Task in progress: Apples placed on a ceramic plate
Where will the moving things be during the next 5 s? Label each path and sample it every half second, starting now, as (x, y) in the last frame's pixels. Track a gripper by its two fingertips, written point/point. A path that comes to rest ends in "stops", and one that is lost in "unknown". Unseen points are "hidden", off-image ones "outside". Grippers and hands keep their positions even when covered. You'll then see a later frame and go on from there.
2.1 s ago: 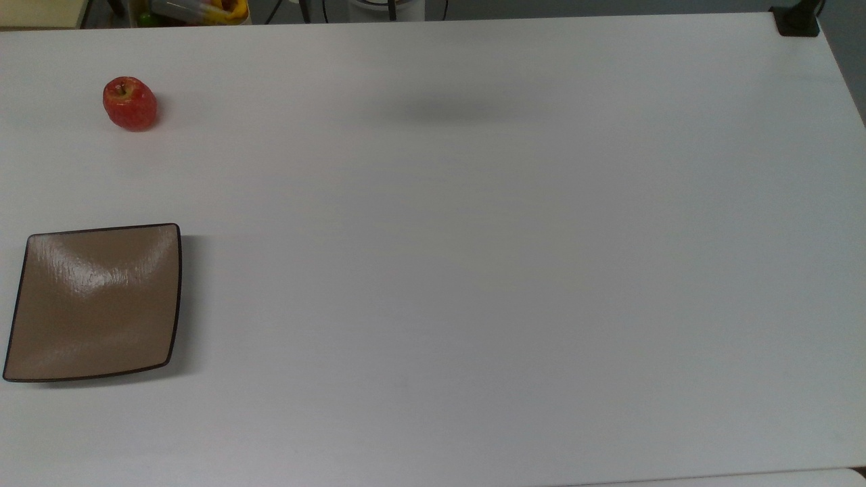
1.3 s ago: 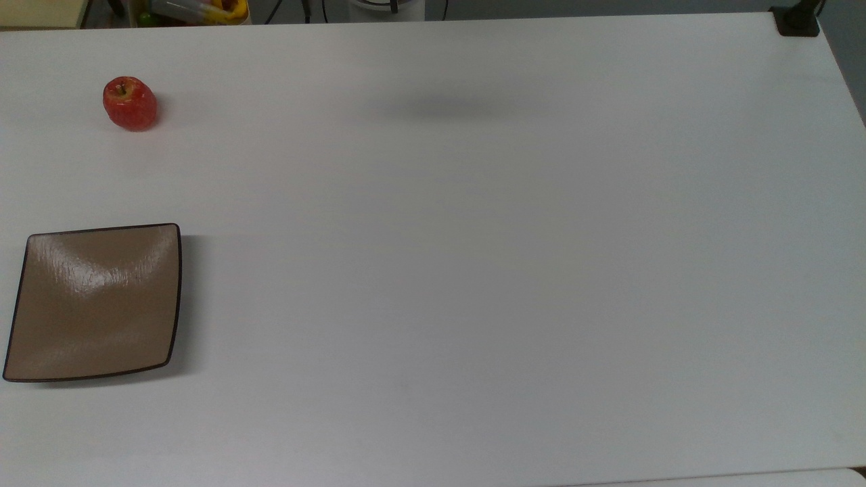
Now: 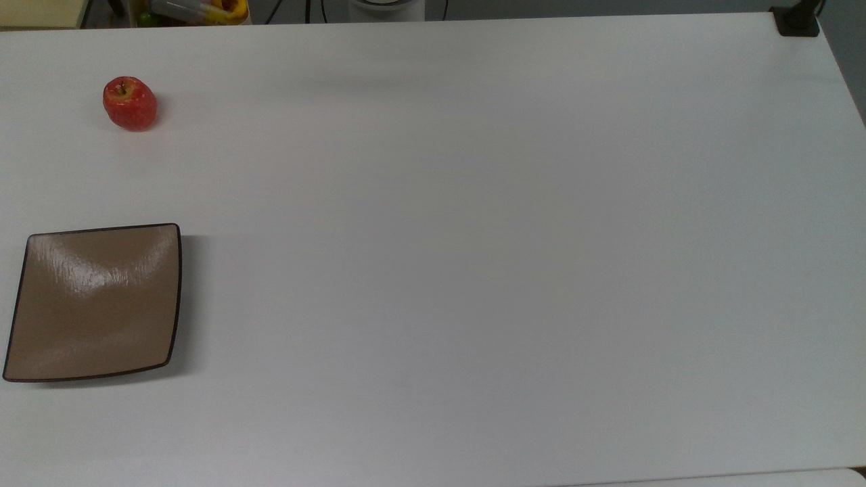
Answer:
red apple: (130, 104) (130, 104) (130, 104) (130, 104) (130, 104) (130, 104) (130, 104) (128, 99) (118, 86) (100, 74) (93, 95)
black robot gripper: outside (74, 18)/(153, 15) (68, 49)/(140, 45) (85, 86)/(150, 81) (91, 102)/(155, 97) (99, 108)/(162, 102) (101, 110)/(160, 104) (102, 106)/(155, 101) (90, 93)/(146, 87) (70, 81)/(133, 76) (59, 102)/(127, 96)

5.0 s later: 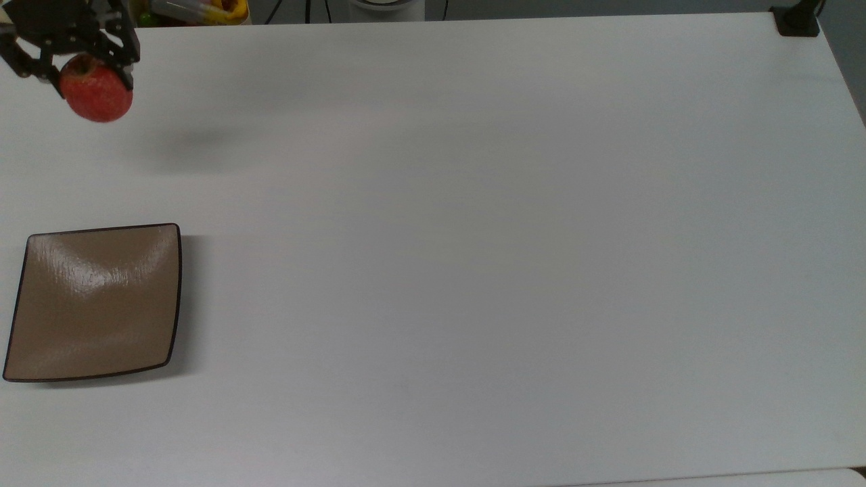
red apple: (96, 88) (56, 176) (66, 256) (86, 283) (91, 285) (96, 288) (93, 293) (93, 298) stops
black robot gripper: (62, 96)/(130, 89) (20, 178)/(93, 183) (32, 252)/(100, 262) (56, 279)/(118, 289) (60, 280)/(124, 291) (59, 281)/(133, 293) (48, 281)/(125, 293) (26, 252)/(109, 265) (5, 214)/(96, 229) outside outside

